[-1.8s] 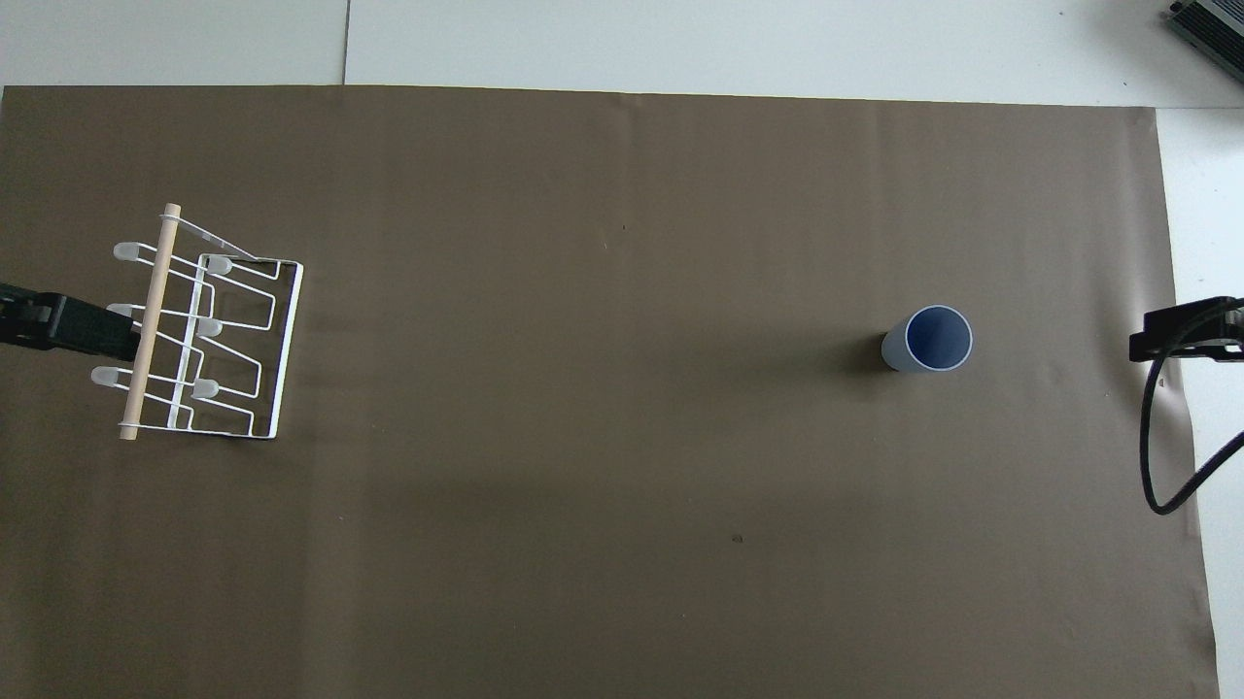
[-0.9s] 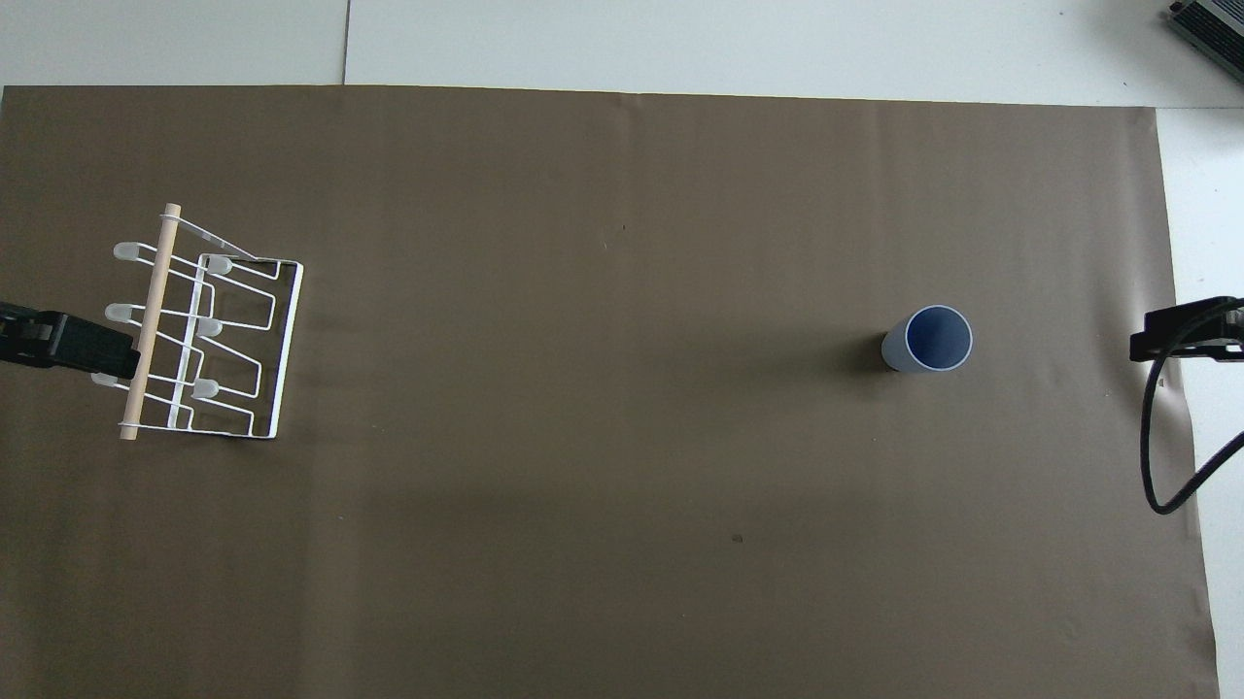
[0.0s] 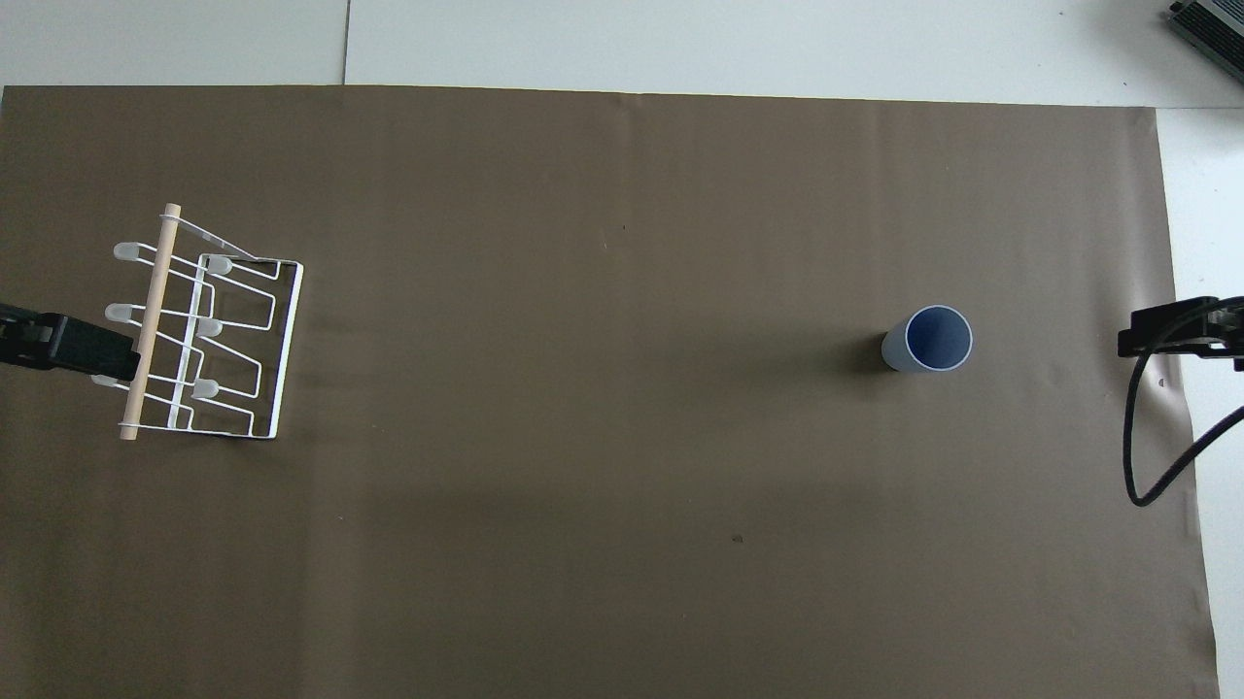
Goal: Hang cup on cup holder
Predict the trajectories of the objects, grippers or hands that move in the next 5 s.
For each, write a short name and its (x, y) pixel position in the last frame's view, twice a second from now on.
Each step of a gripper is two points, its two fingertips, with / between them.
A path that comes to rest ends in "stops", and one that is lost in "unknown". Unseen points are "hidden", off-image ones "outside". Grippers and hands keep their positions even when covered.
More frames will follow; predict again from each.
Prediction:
blue cup: (927, 340) (927, 340) (927, 340) (927, 340) (927, 340) (927, 340) (923, 332) (918, 324) (927, 297) (880, 258) (813, 223)
robot's left gripper: (122, 362)/(4, 346) (121, 362)/(4, 346) (121, 362)/(4, 346) (121, 362)/(4, 346) (121, 362)/(4, 346) (121, 362)/(4, 346) (121, 362)/(4, 346) (121, 362)/(4, 346) (122, 367)/(4, 351) (167, 370)/(53, 366) (245, 358)/(146, 387)
robot's right gripper: (1206, 357)/(1104, 351) (1113, 326)/(1026, 323) (1030, 313)/(955, 316) (1005, 323)/(933, 328) (993, 324)/(927, 330) (982, 329)/(937, 334) (964, 329)/(951, 330) (951, 310)/(947, 310) (952, 278)/(948, 278) (904, 245)/(902, 245) (853, 217)/(852, 215)

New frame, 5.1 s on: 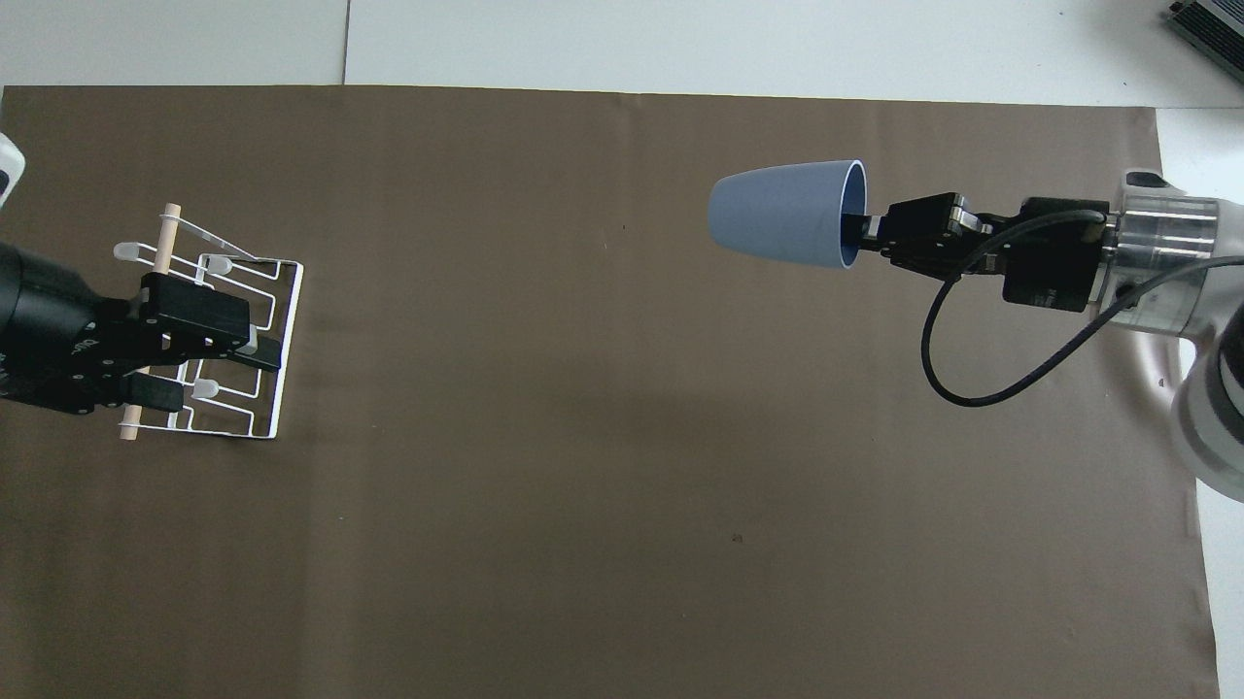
blue cup: (791, 214) (728, 227) (699, 223) (671, 231) (647, 235) stops
robot's left gripper: (269, 354)/(176, 392) (366, 281)/(300, 373) (412, 196)/(368, 308) (409, 102)/(395, 228) (480, 126)/(471, 246) (520, 165)/(521, 274) (533, 152)/(543, 261) (532, 139)/(550, 244) (600, 169)/(619, 276) (611, 175)/(628, 284) (618, 179)/(635, 287)
robot's right gripper: (840, 225)/(839, 223) (763, 251)/(763, 249) (718, 257)/(718, 254) (690, 267)/(690, 264) (670, 269)/(671, 266) stops

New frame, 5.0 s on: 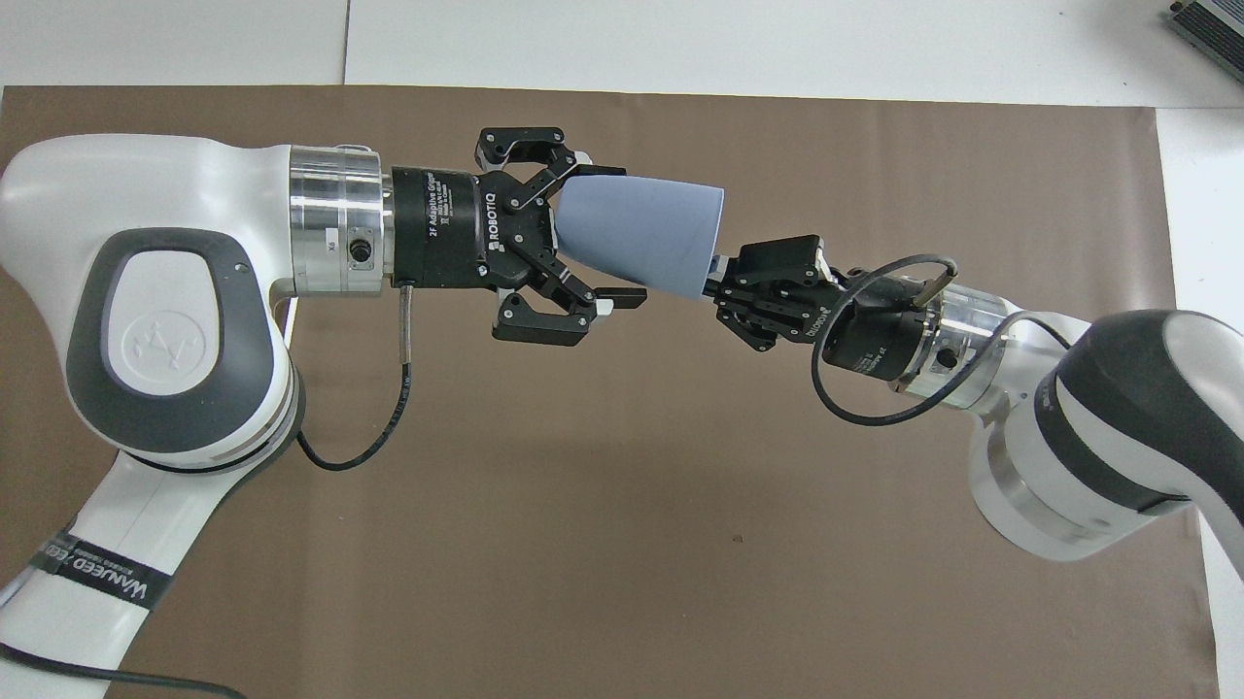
blue cup: (641, 233) (645, 231) (645, 231) (647, 230) (647, 229) (631, 248) (618, 263) (594, 271) (493, 296) (346, 293) (249, 278)
robot's left gripper: (618, 179)/(635, 287) (620, 179)/(637, 282) (623, 181)/(638, 279) (625, 181)/(639, 271) (623, 182)/(638, 272) (611, 196)/(622, 285) (578, 222)/(580, 306) (510, 253)/(500, 329) (386, 250)/(375, 322) (264, 236)/(255, 307) (195, 217)/(183, 289)
robot's right gripper: (672, 266)/(673, 264) (672, 266)/(673, 264) (675, 264)/(676, 261) (674, 272)/(682, 247) (684, 292)/(707, 229) (723, 286)/(742, 227) (830, 292)/(819, 252) (956, 301)/(901, 289) (1007, 306)/(928, 308) (1126, 318)/(1031, 318) outside/(1154, 344)

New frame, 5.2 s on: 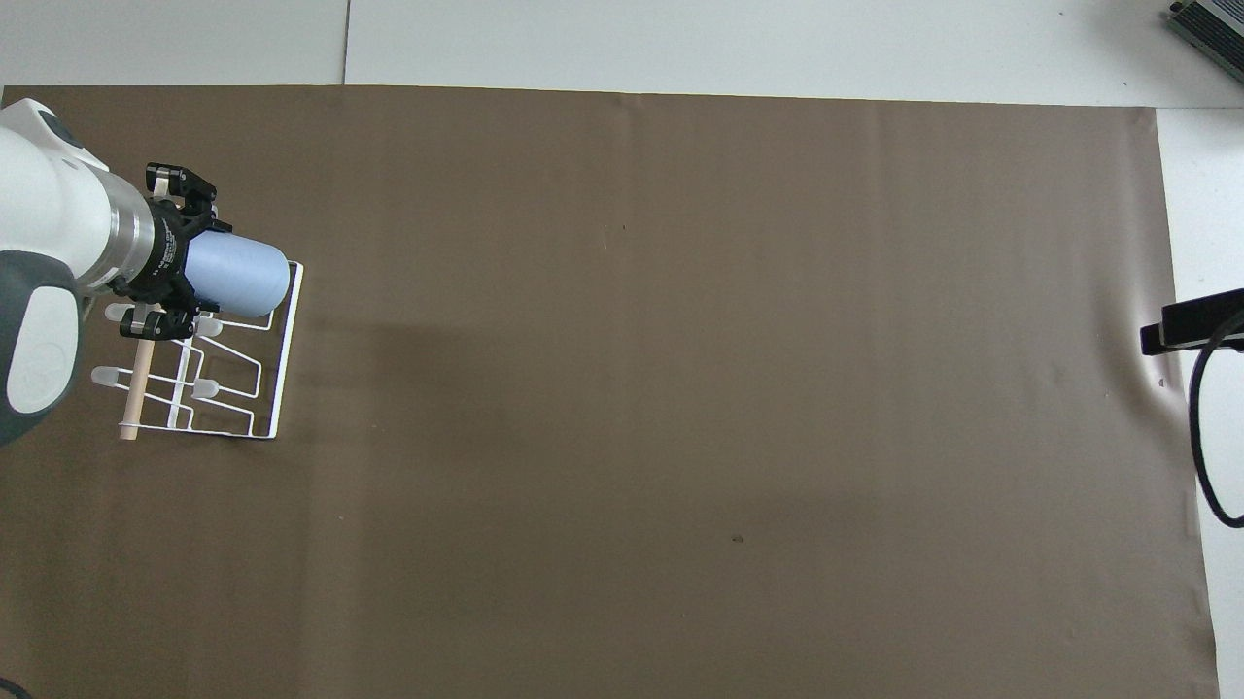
blue cup: (237, 274) (216, 252) (220, 250) (232, 267) (246, 279) (247, 286) stops
robot's left gripper: (187, 213)/(174, 283) (195, 206)/(182, 273) (204, 221)/(190, 284) (221, 231)/(207, 292) (228, 239)/(213, 299) (228, 244)/(213, 306) (223, 236)/(203, 313) (190, 228)/(166, 310) (200, 225)/(160, 307) (210, 260)/(132, 321) (223, 314)/(122, 340)
robot's right gripper: outside/(1151, 343) outside/(1133, 348) (1241, 357)/(1130, 353) (1231, 361)/(1122, 357) stops

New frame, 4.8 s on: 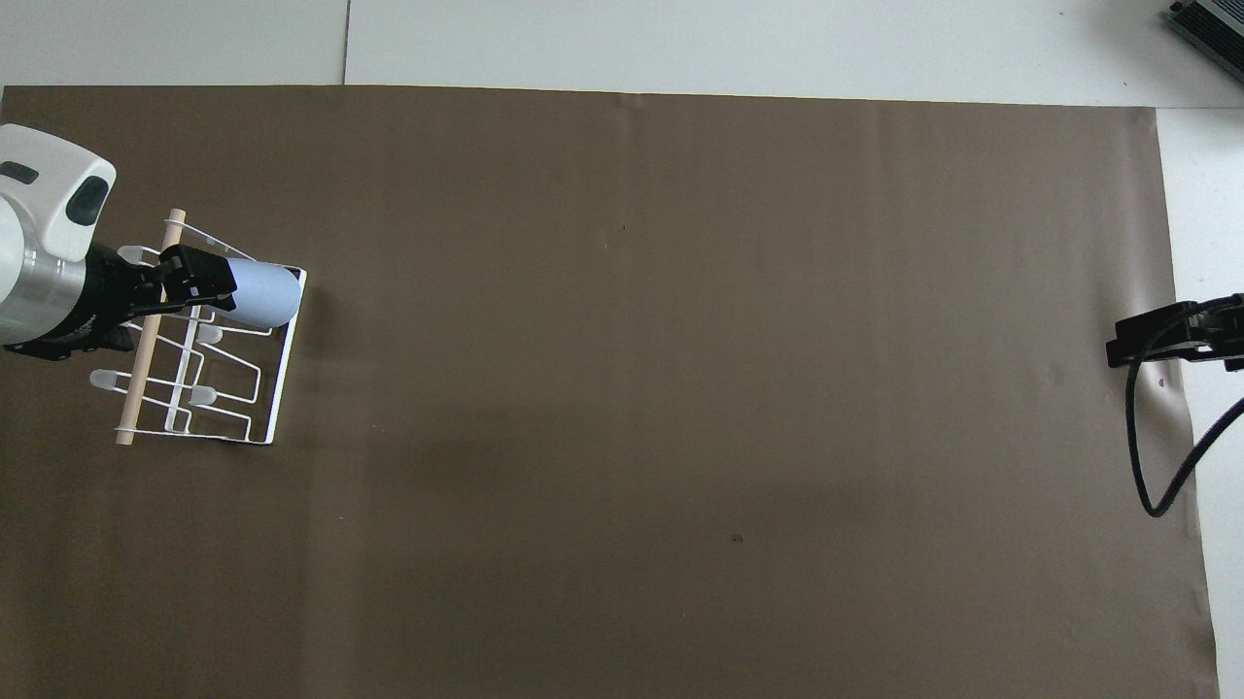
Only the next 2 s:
robot's left gripper: (219, 294)/(124, 333) (219, 345)/(116, 349) (163, 336)/(53, 330) (159, 309)/(48, 303) (156, 312)/(42, 303)

